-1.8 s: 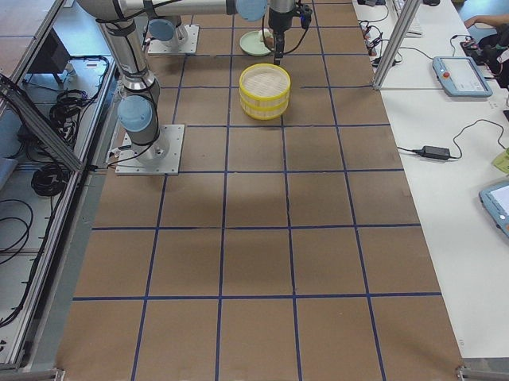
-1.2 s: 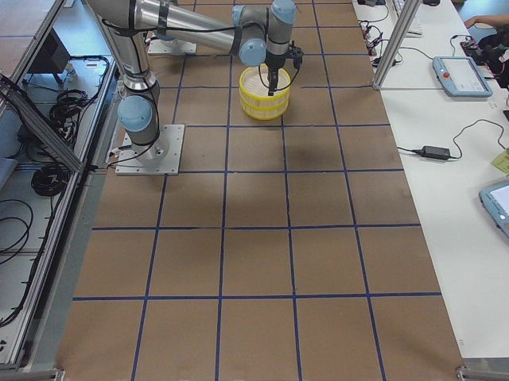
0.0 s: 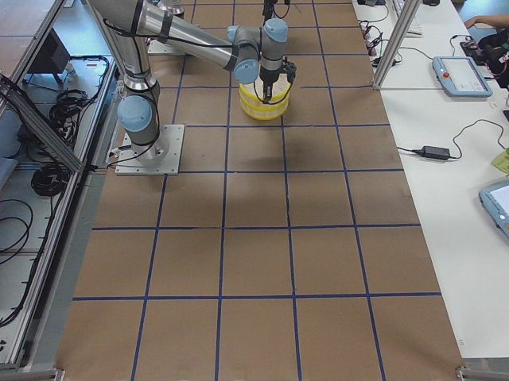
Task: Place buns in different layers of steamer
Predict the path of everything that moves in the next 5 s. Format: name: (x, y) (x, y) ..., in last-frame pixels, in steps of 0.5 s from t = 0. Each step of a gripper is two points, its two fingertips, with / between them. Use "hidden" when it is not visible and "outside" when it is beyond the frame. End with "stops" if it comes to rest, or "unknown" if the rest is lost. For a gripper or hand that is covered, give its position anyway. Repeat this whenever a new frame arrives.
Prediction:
yellow steamer layer: (265, 85) (269, 87) (273, 90) (278, 111) (278, 117) (278, 122) (278, 122) (279, 120) (279, 117) (276, 109) (270, 93)
white bun: hidden hidden hidden (264, 34) (268, 29) (273, 24) (275, 49) hidden hidden hidden hidden
robot's left gripper: (264, 15)/(265, 25) (267, 19)/(269, 28) (265, 21)/(268, 30) (264, 26)/(266, 32) (266, 27)/(266, 28) (274, 18)/(274, 19) (276, 43)/(276, 43) (274, 70)/(277, 72) (269, 67)/(277, 73) (281, 34)/(282, 44) (278, 19)/(280, 28)
robot's right gripper: (265, 100)/(265, 103) (266, 100)/(266, 101) (273, 107)/(273, 108) (278, 132)/(278, 133) (277, 140)/(277, 142) (277, 141)/(277, 142) (277, 141)/(277, 143) (277, 142)/(277, 143) (277, 140)/(277, 142) (282, 122)/(282, 123) (278, 99)/(278, 100)

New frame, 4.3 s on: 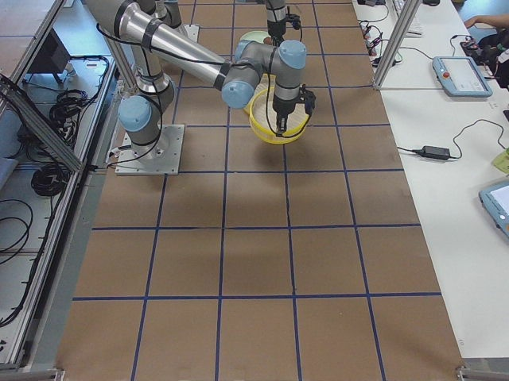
yellow steamer layer: (279, 116) (273, 100) (267, 85) stops
robot's left gripper: (276, 54)/(281, 63) (282, 19)/(284, 28) (273, 23)/(275, 32) (268, 27)/(270, 37) (268, 32)/(269, 41) (267, 35)/(268, 43) (272, 35)/(273, 37) (273, 25)/(273, 26) (276, 29)/(277, 30) (278, 29)/(278, 30) (277, 34)/(277, 35)
robot's right gripper: (279, 135)/(279, 136) (281, 107)/(281, 108) (273, 95)/(274, 96) (270, 95)/(271, 96) (271, 97)/(272, 98) (272, 97)/(272, 98) (271, 97)/(272, 98) (271, 97)/(271, 98) (270, 97)/(271, 98) (273, 89)/(277, 97) (279, 54)/(285, 67)

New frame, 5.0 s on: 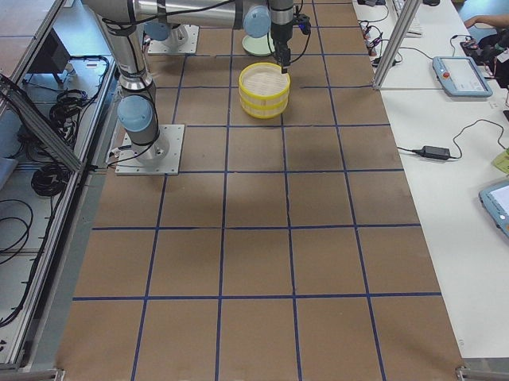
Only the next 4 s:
brown bun: hidden (277, 48) (277, 62) (278, 78) stops
robot's left gripper: (277, 33)/(278, 34) (275, 46)/(276, 47) (275, 63)/(278, 63) (271, 54)/(281, 57) (274, 28)/(277, 34) outside/(276, 1) outside outside outside
robot's right gripper: (279, 57)/(284, 70) (282, 40)/(285, 55) stops

